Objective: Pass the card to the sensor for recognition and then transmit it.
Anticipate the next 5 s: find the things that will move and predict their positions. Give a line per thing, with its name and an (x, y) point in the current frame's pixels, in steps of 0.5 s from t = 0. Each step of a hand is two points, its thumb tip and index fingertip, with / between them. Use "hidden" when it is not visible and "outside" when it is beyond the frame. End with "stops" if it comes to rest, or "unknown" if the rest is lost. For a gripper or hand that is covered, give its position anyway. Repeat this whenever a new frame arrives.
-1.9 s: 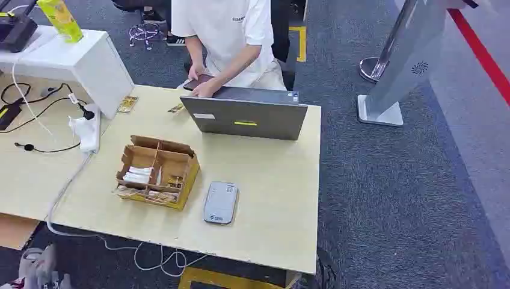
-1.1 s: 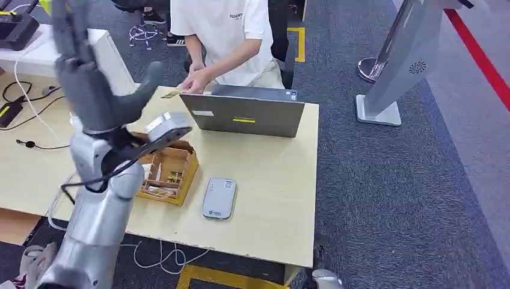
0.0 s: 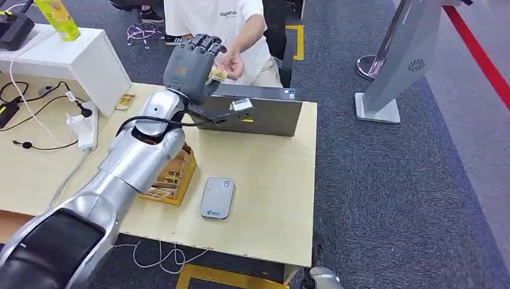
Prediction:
yellow printed card: (218, 74) (222, 66) (236, 80) (259, 151) hidden hidden (224, 191) (228, 192) (250, 156) (252, 92) (253, 53)
left robot hand: (218, 81)/(224, 50) (218, 70)/(219, 57) (236, 83)/(237, 70) (260, 158)/(262, 144) (245, 162)/(248, 149) (234, 174)/(237, 162) (226, 195)/(230, 184) (229, 194)/(233, 183) (250, 160)/(253, 148) (249, 96)/(253, 81) (246, 62)/(251, 42)
right robot hand: (310, 257)/(318, 245) (310, 257)/(318, 245) (311, 257)/(319, 245) (314, 252)/(321, 239) (315, 253)/(322, 240) (317, 254)/(324, 241) (319, 255)/(326, 241) (321, 255)/(328, 242) (320, 254)/(327, 241) (316, 253)/(323, 239) (314, 251)/(321, 238)
human hand on the right: (221, 66)/(226, 74) (225, 60)/(226, 67) (262, 82)/(270, 88) (267, 86)/(272, 92) (267, 86)/(272, 92) (267, 86)/(272, 92) (267, 86)/(272, 92) (268, 86)/(273, 92) (267, 82)/(271, 88) (257, 61)/(258, 69) (248, 51)/(248, 60)

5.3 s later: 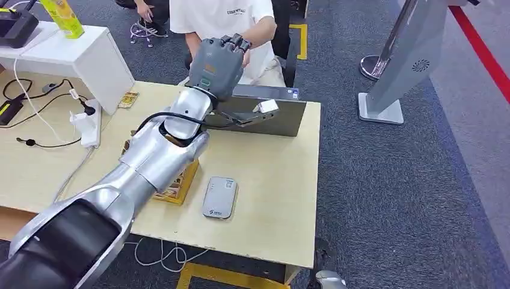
left robot hand: (242, 69)/(249, 44) (251, 112)/(253, 72) (253, 156)/(253, 105) (231, 207)/(233, 161) (211, 232)/(213, 190) (194, 219)/(191, 178) (177, 206)/(170, 166) (179, 218)/(177, 176) (175, 235)/(173, 192) (171, 238)/(164, 196) (166, 227)/(160, 185)
right robot hand: (314, 251)/(320, 237) (316, 254)/(323, 240) (319, 256)/(326, 242) (323, 258)/(331, 244) (326, 258)/(334, 245) stops
human hand on the right: (243, 53)/(242, 63) (219, 63)/(217, 72) (208, 73)/(205, 80) (246, 81)/(248, 88) (269, 86)/(273, 92) stops

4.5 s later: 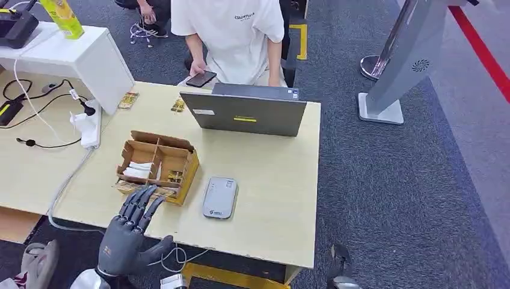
left robot hand: (171, 238)/(164, 196) (166, 227)/(160, 185) (160, 215)/(156, 174) (160, 210)/(157, 169) (161, 207)/(159, 166) (162, 203)/(161, 163) (161, 199)/(161, 172) (159, 194)/(160, 185) (162, 194)/(163, 186) (192, 153)/(195, 143) (223, 113)/(228, 100)
right robot hand: (330, 258)/(338, 244) (330, 258)/(338, 244) (329, 257)/(337, 244) (328, 256)/(336, 242) (327, 255)/(334, 241) (325, 253)/(333, 240) (325, 253)/(332, 239) (324, 253)/(331, 239) (325, 253)/(332, 239) (320, 253)/(328, 240) (316, 254)/(324, 241)
human hand on the right: (269, 86)/(274, 92) (270, 86)/(274, 92) (270, 86)/(275, 92) (270, 86)/(275, 92) (270, 86)/(275, 92) (270, 86)/(275, 92) (270, 86)/(275, 92) (269, 86)/(274, 92) (228, 48)/(228, 57) (229, 49)/(232, 58) (231, 51)/(236, 59)

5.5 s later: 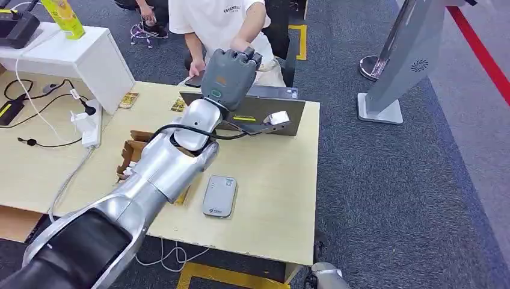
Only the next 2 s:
left robot hand: (253, 72)/(260, 57) (249, 80)/(262, 54) (247, 85)/(263, 53) outside outside
right robot hand: (311, 254)/(320, 241) (311, 254)/(320, 241) (313, 253)/(322, 240) (318, 251)/(327, 237) (324, 249)/(331, 234)
human hand on the right: (233, 53)/(240, 61) (234, 52)/(239, 61) (217, 62)/(220, 70) (175, 87)/(173, 93) (133, 113)/(126, 115)

